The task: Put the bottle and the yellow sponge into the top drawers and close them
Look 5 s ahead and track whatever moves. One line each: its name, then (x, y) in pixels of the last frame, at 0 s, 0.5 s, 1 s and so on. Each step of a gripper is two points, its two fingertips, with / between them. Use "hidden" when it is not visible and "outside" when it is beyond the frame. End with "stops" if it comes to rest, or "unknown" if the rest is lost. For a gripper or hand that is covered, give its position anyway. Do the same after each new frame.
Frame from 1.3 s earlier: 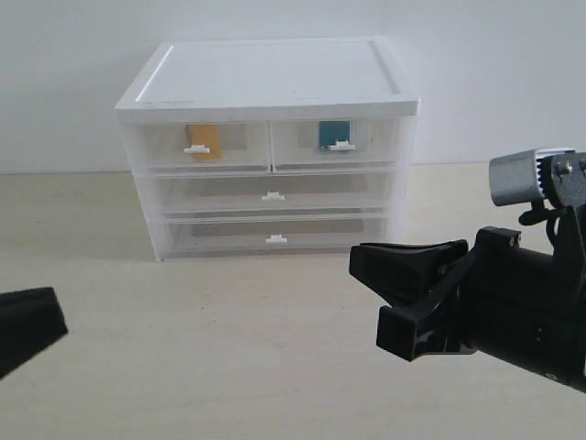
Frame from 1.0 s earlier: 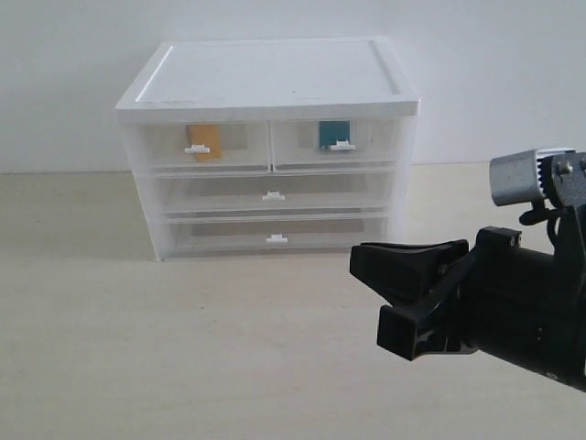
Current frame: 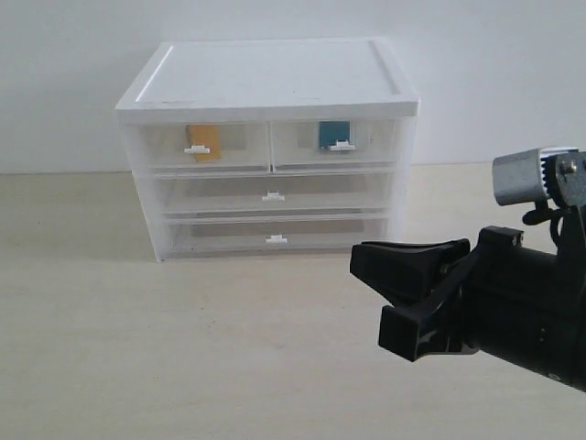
robot's right gripper: (356, 254)/(356, 254) (356, 254)/(356, 254) (356, 254)/(356, 254) (356, 254)/(356, 254) (389, 260)/(389, 260) outside outside outside outside stops

